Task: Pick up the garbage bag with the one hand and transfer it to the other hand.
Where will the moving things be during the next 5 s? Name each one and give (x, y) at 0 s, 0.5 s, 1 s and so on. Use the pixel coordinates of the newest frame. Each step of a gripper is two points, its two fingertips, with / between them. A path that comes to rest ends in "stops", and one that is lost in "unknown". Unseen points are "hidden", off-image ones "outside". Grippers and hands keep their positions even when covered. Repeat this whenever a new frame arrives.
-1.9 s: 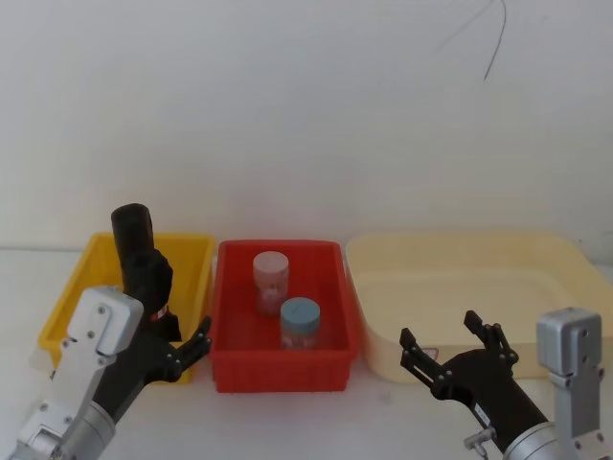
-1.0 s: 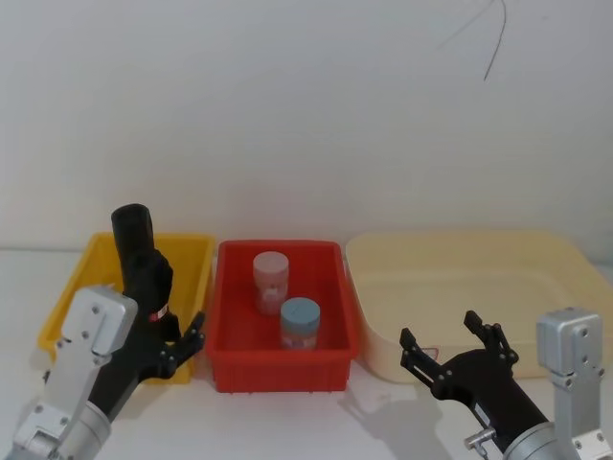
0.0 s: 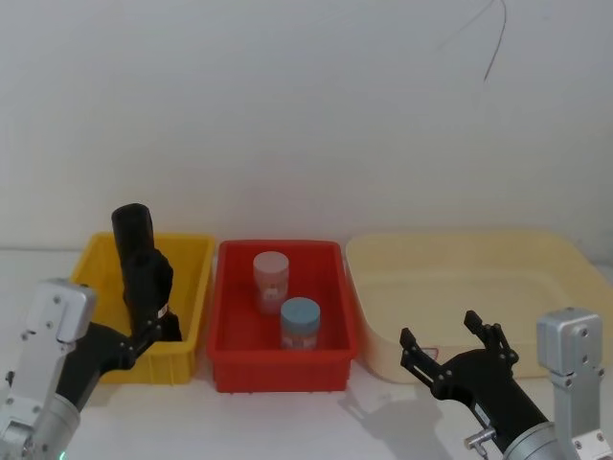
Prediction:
black garbage bag roll: (151, 302) (151, 302) (151, 302) (152, 301) (164, 288) (191, 256) (218, 225) (275, 218) (346, 233) (387, 250) (401, 257)
robot's left gripper: (87, 287)/(154, 308) (100, 278)/(163, 298) (121, 272)/(182, 292) (128, 268)/(182, 283) (147, 267)/(175, 274) (155, 227)/(178, 233) (200, 178)/(222, 187) (275, 171)/(296, 182) (362, 195)/(380, 207) (399, 210)/(416, 223) (411, 216)/(428, 229)

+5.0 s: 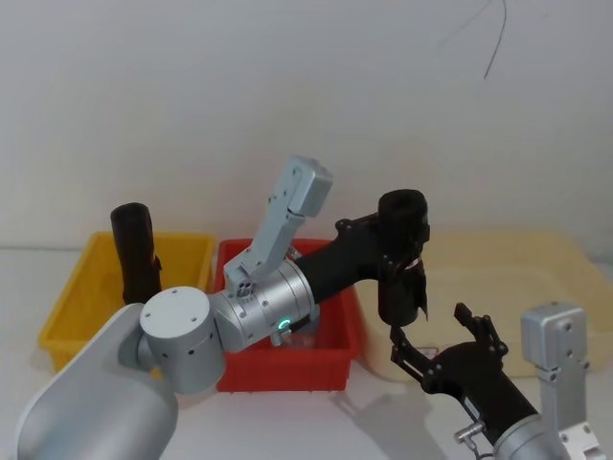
black garbage bag roll: (401, 257) (403, 259) (404, 260) (404, 260) (404, 260) (411, 257) (438, 264) (475, 279) (513, 294) (521, 298) (521, 298)
robot's left gripper: (411, 216)/(428, 229) (414, 217)/(430, 230) (415, 218)/(431, 231) (415, 218)/(431, 231) (415, 218)/(431, 231) (412, 215)/(436, 233) (402, 208)/(447, 242) (401, 207)/(447, 243) (392, 206)/(439, 241) (350, 201)/(401, 234) (282, 200)/(337, 228)
robot's right gripper: (393, 334)/(454, 312) (378, 316)/(438, 293) (374, 301)/(432, 279) (363, 293)/(419, 271) (369, 286)/(405, 274) (374, 283)/(405, 273) (405, 271)/(436, 265) (480, 260)/(512, 257) (508, 249)/(564, 241) (482, 203)/(543, 186) (414, 197)/(472, 172)

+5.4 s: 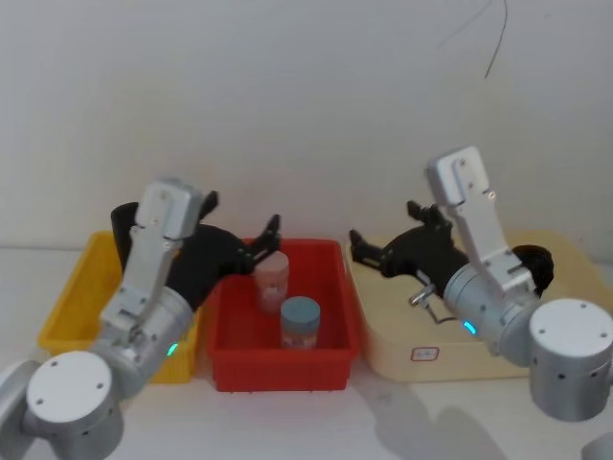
robot's left gripper: (216, 194)/(276, 219) (117, 181)/(186, 200) (12, 166)/(93, 181) outside/(56, 174) outside/(45, 172) outside/(42, 171) stops
robot's right gripper: (351, 241)/(405, 212) (316, 280)/(367, 251) (297, 308)/(347, 278) (271, 331)/(319, 300) (262, 335)/(310, 304) (270, 315)/(318, 287) (265, 317)/(313, 289) (268, 316)/(315, 289) (270, 320)/(317, 294) (272, 325)/(318, 300) (282, 324)/(313, 307)

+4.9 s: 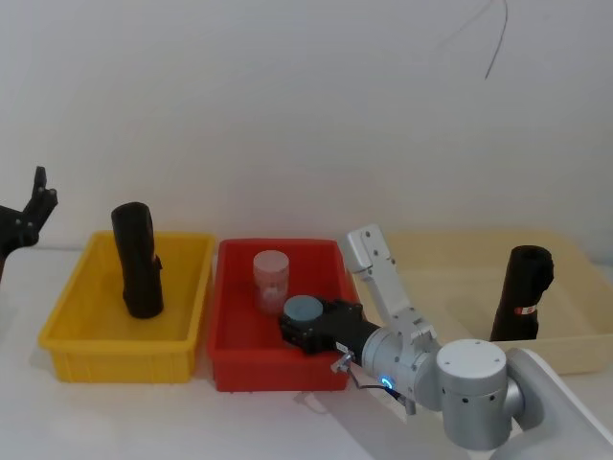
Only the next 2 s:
clear jar with blue lid: (303, 325) (306, 306) (343, 241) (408, 241) (442, 290)
robot's right gripper: (280, 324)/(313, 307) (285, 300)/(316, 284) (324, 232)/(359, 217) (389, 234)/(424, 221) (407, 264)/(459, 246)

